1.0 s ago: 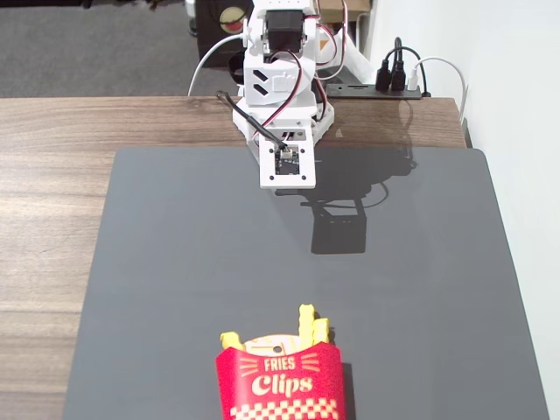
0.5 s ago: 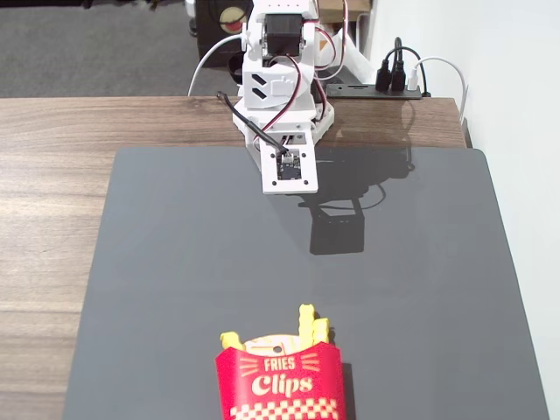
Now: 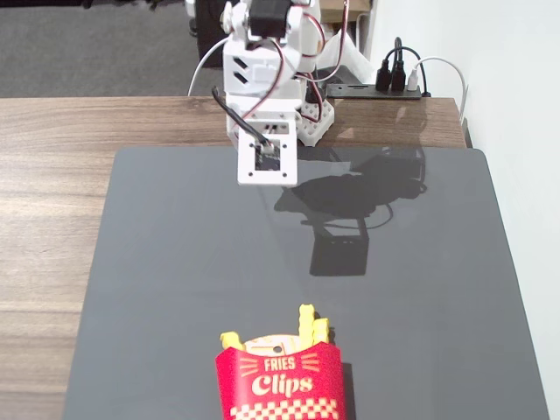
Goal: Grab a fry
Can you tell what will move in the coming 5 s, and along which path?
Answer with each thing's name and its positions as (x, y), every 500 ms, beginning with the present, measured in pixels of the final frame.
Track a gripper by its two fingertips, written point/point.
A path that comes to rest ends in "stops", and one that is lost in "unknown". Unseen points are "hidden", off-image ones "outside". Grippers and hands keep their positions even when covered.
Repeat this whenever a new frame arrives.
yellow crinkle fry: (242, 377) (242, 377) (242, 377) hidden hidden hidden (245, 343) (259, 298) (272, 243) (272, 206) (267, 179)
gripper: (261, 184)/(262, 184) (209, 201)/(245, 203) (187, 277)/(226, 281) (204, 337)/(244, 339) (216, 363)/(250, 363) (222, 362)/(230, 362) (232, 341)/(240, 341) (253, 273)/(261, 273) (269, 212)/(276, 213) (268, 171)/(274, 172) (261, 147)/(268, 148)

